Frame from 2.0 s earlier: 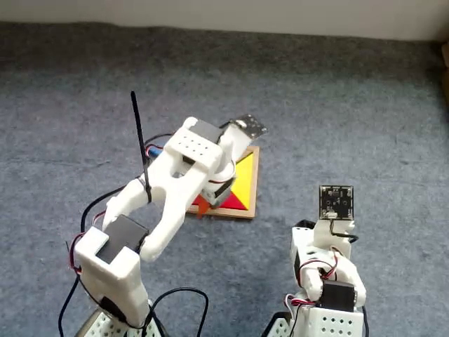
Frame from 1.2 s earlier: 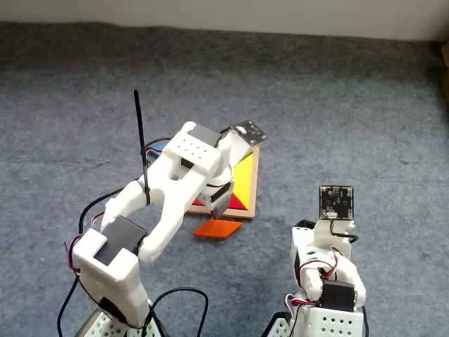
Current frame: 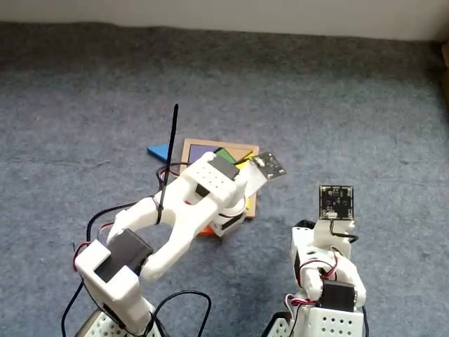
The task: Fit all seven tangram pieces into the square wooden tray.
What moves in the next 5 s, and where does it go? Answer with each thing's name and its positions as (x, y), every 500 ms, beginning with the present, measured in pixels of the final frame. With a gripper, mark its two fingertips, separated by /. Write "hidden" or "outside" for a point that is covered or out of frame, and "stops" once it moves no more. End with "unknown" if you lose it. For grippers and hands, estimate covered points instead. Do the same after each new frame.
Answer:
orange parallelogram piece: (217, 229) (217, 228) (215, 225) (210, 221) (199, 202) (189, 186) (189, 182) (188, 178) (190, 179) (192, 181) (193, 182)
left gripper: (203, 222)/(222, 239) (205, 222)/(222, 239) (206, 220)/(223, 239) (204, 216)/(216, 228) (191, 199)/(204, 208) (180, 184)/(194, 192) (178, 180)/(193, 187) (176, 177)/(191, 183) (179, 179)/(194, 184) (183, 182)/(199, 186) (185, 182)/(202, 185)

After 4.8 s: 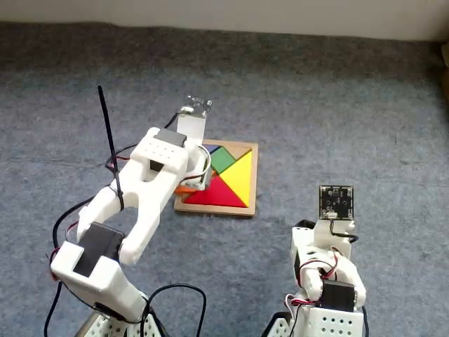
left gripper: (185, 184)/(201, 187) (185, 179)/(202, 182) (185, 174)/(204, 177) (181, 174)/(197, 177) (171, 182)/(177, 185) (180, 194)/(186, 199) (175, 172)/(183, 174) (152, 157)/(180, 153) (148, 158)/(177, 146) (145, 156)/(164, 146) (147, 157)/(165, 149)

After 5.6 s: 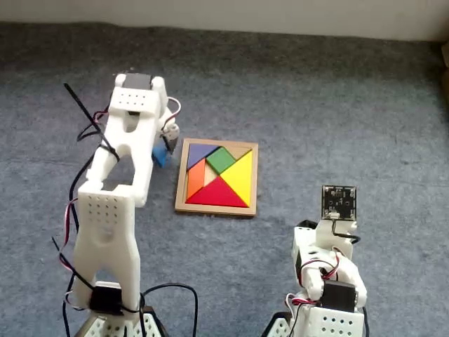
small blue triangle piece: (159, 154) (204, 165) (203, 164) (206, 169) (209, 173) stops
left gripper: (152, 159)/(171, 153) (196, 165)/(217, 168) (194, 166)/(215, 172) (193, 164)/(208, 169) (192, 163)/(201, 166) (195, 166)/(203, 168) (200, 170)/(207, 173) (204, 176)/(211, 178) (204, 175)/(211, 177) (173, 189)/(181, 191) (129, 216)/(138, 217)

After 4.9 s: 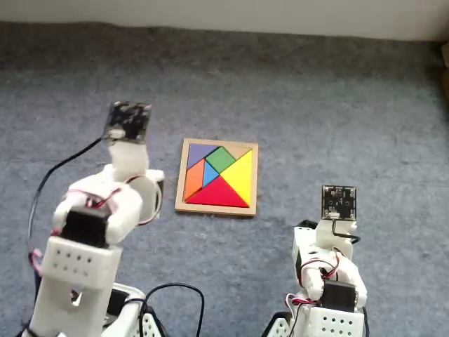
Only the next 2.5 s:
left gripper: (133, 211)/(142, 212) (111, 237)/(120, 235) (115, 248)/(124, 248) (116, 251)/(126, 252) (117, 253)/(126, 254) (118, 256)/(126, 257)
right gripper: (330, 250)/(321, 249) (330, 250)/(321, 249) (329, 255)/(320, 254) (327, 260)/(318, 259) stops

